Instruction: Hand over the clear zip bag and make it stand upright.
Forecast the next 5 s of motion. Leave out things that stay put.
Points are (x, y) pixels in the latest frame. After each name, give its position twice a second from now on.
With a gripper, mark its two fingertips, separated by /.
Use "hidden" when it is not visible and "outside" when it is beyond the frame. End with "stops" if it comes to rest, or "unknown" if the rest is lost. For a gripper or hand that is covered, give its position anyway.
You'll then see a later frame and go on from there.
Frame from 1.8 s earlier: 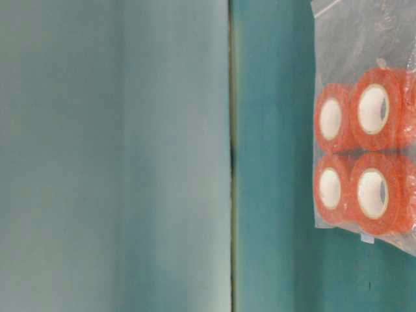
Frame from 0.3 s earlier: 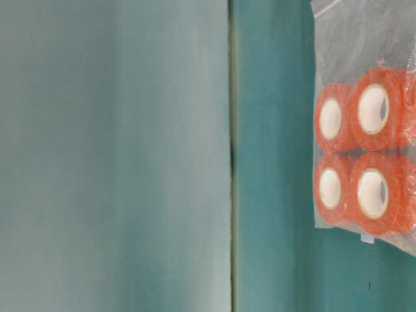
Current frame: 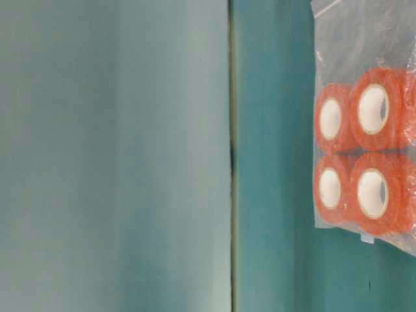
clear zip bag of red tape rolls: (366, 116) (366, 116) (366, 116) (366, 116) (366, 116) (366, 116) (366, 116) (366, 115) (365, 114) (347, 119) (285, 122)
left gripper: outside outside outside outside (329, 32)/(356, 2) (335, 52)/(364, 8) (338, 54)/(368, 14) (349, 44)/(368, 18) (366, 25)/(369, 21) (316, 54)/(318, 51) (227, 87)/(226, 85)

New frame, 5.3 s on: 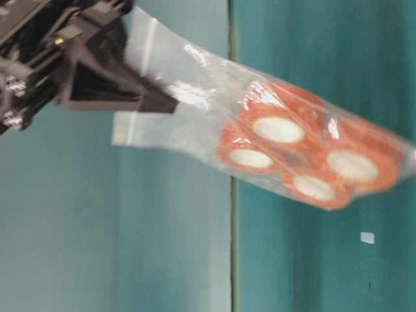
clear zip bag of red tape rolls: (248, 123) (224, 109) (221, 112) (229, 122) (231, 132) (235, 133) (238, 132) (240, 132) stops
left gripper: (176, 105)/(173, 104) (145, 120)/(142, 120) (144, 109)/(141, 109) (157, 111)/(154, 113) (161, 126)/(158, 127) (165, 126)/(163, 127) (170, 126)/(168, 127) (176, 126)/(173, 127) (181, 126)/(178, 127) stops
right gripper: outside outside outside outside outside outside outside outside (305, 223)/(283, 224) (329, 176)/(303, 185) (337, 164)/(315, 173)

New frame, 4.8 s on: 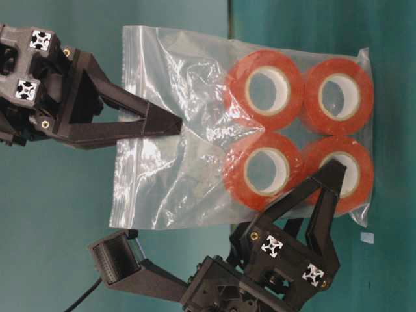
left gripper: (181, 125)/(179, 126) (182, 125)/(180, 126) (185, 123)/(182, 124) (186, 122)/(183, 123) (187, 116)/(179, 133) (162, 119)/(155, 138) (132, 103)/(126, 117) (101, 82)/(96, 92) (70, 61)/(66, 66) (59, 37)/(55, 41) (60, 19)/(56, 23)
right gripper: (340, 163)/(311, 174) (334, 164)/(320, 170) (335, 162)/(326, 167) (336, 162)/(328, 165) stops

